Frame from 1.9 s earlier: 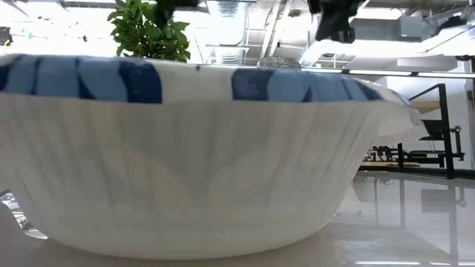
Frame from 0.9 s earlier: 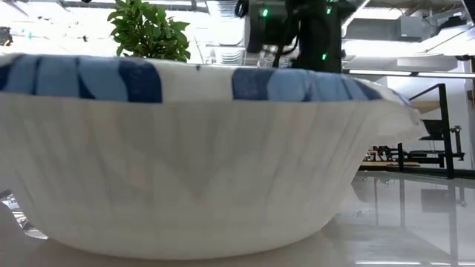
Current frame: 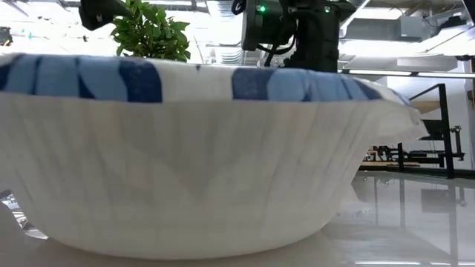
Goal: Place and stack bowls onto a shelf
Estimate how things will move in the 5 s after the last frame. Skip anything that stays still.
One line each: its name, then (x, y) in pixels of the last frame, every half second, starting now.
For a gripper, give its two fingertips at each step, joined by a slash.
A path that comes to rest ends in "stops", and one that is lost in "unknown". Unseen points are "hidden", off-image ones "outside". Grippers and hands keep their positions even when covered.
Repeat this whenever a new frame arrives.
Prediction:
white paper bowl with blue patterned rim: hidden (327, 159) (331, 127) (335, 94) (346, 71) (371, 84) (373, 90) (368, 93) stops
robot's left gripper: (129, 15)/outside (129, 14)/outside (128, 15)/outside (130, 17)/outside (131, 20)/outside (132, 21)/(132, 1) (132, 21)/(133, 2) (131, 20)/outside (130, 19)/outside (128, 21)/outside (120, 25)/(119, 4)
robot's right gripper: (315, 159)/(315, 156) (317, 145)/(317, 145) (321, 13)/(321, 14) (364, 16)/(364, 16) (342, 59)/(342, 59) (374, 78)/(374, 78) (366, 80)/(366, 80) (360, 75)/(359, 75) (310, 15)/(297, 24) (283, 91)/(256, 88) (261, 160)/(233, 151)

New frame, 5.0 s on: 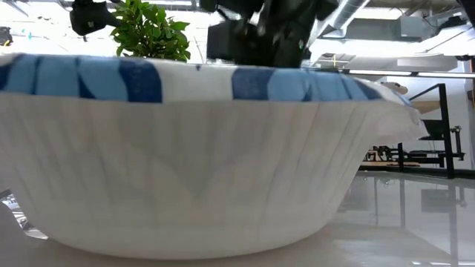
white paper bowl with blue patterned rim: hidden hidden (305, 28) (347, 59) (361, 76) (363, 83) (364, 89) (364, 91) (364, 91) hidden (364, 91)
white paper bowl with blue patterned rim: (194, 151) (194, 151) (194, 151) (194, 151) (194, 151) (194, 151) (194, 151) (194, 151) (202, 151) (243, 96) (305, 19)
robot's right gripper: (261, 160)/(233, 151) (244, 145)/(244, 145) (301, 18)/(301, 19) (344, 53)/(344, 53) (357, 76)/(357, 76) (357, 76)/(357, 76) (338, 47)/(342, 51) (341, 7)/(350, 30) (312, 90)/(330, 124) (321, 159)/(325, 164) (319, 15)/(320, 15)

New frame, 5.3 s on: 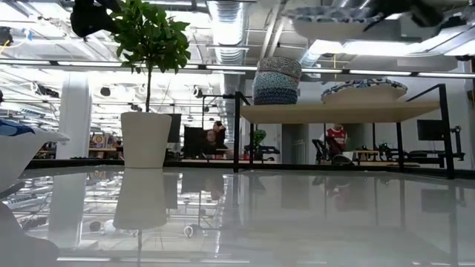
white paper bowl with blue patterned rim: (334, 24) (370, 43) (363, 64) (359, 74) (356, 82) (357, 89) stops
white paper bowl with blue patterned rim: (9, 154) (9, 154) (9, 154) (9, 154) (9, 154) (9, 154) (9, 154) (35, 136) (69, 113) (102, 91) (210, 56)
robot's left gripper: (120, 31)/(120, 13) (122, 34)/(123, 17) (121, 32)/(122, 14) (119, 31)/(120, 12) (119, 30)/(119, 10) (102, 16)/outside (6, 46)/outside outside outside (66, 156)/(66, 156) (195, 66)/(195, 66)
robot's right gripper: (356, 30)/(356, 30) (400, 46)/(400, 46) (394, 62)/(394, 62) (390, 70)/(392, 70) (370, 65)/(383, 72) (382, 57)/(398, 64) (380, 34)/(395, 46) (362, 36)/(376, 48) (364, 27)/(377, 43) (349, 18)/(361, 35) (286, 19)/(298, 39)

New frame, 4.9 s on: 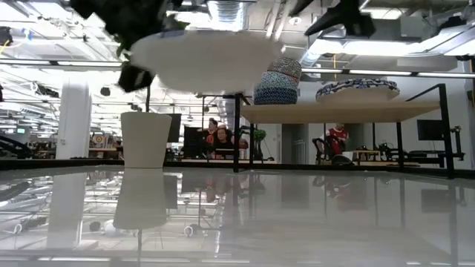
white paper bowl with blue patterned rim: (207, 61) (220, 38) (231, 30) (293, 37) (355, 45) (355, 76) (350, 82) (355, 87) stops
robot's left gripper: (185, 82)/(185, 82) (201, 52)/(201, 52) (206, 43)/(207, 41) outside outside (189, 6)/outside (189, 3)/outside (189, 0)/outside outside outside outside
robot's right gripper: (296, 14)/(308, 34) (263, 23)/(274, 45) (269, 57)/(269, 57) (317, 26)/(317, 26) (377, 48)/(377, 48) (378, 75)/(379, 76) (370, 82)/(375, 83) (369, 78)/(387, 84) (370, 44)/(384, 55) outside outside

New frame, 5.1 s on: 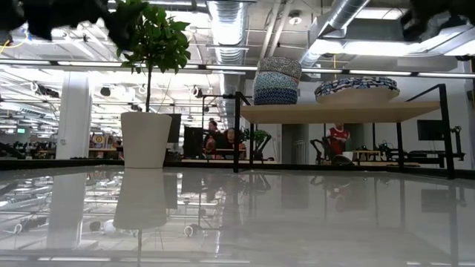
robot's left gripper: outside (132, 56)/(116, 32) (130, 79)/(116, 59) (134, 85)/(124, 66) (126, 107)/(120, 86) (127, 69)/(118, 47) (126, 80)/(118, 59) stops
robot's right gripper: outside (418, 15)/(388, 37) (413, 43)/(385, 60) (412, 50)/(385, 67) stops

